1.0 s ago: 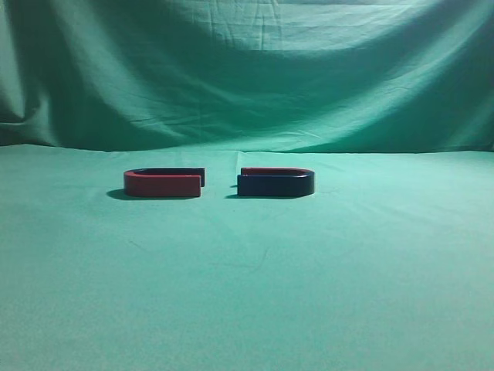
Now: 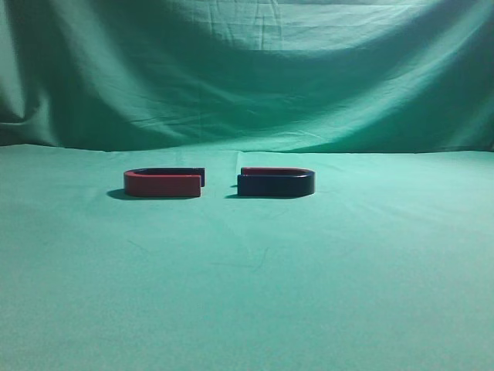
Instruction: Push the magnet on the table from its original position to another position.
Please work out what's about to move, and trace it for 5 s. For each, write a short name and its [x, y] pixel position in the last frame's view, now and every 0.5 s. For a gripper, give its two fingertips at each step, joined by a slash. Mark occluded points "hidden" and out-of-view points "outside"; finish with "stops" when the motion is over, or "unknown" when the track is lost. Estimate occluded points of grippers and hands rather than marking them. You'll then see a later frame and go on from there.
blue and red horseshoe magnet: [276, 182] [276, 182] [276, 182] [276, 182] [276, 182] [276, 182] [274, 182] [255, 182] [241, 182] stops
robot's right gripper: outside outside outside outside [425, 70]/[425, 70] [339, 164]/[339, 164] [326, 193]/[330, 194] [297, 194]/[297, 194] [285, 174]/[285, 174] outside outside

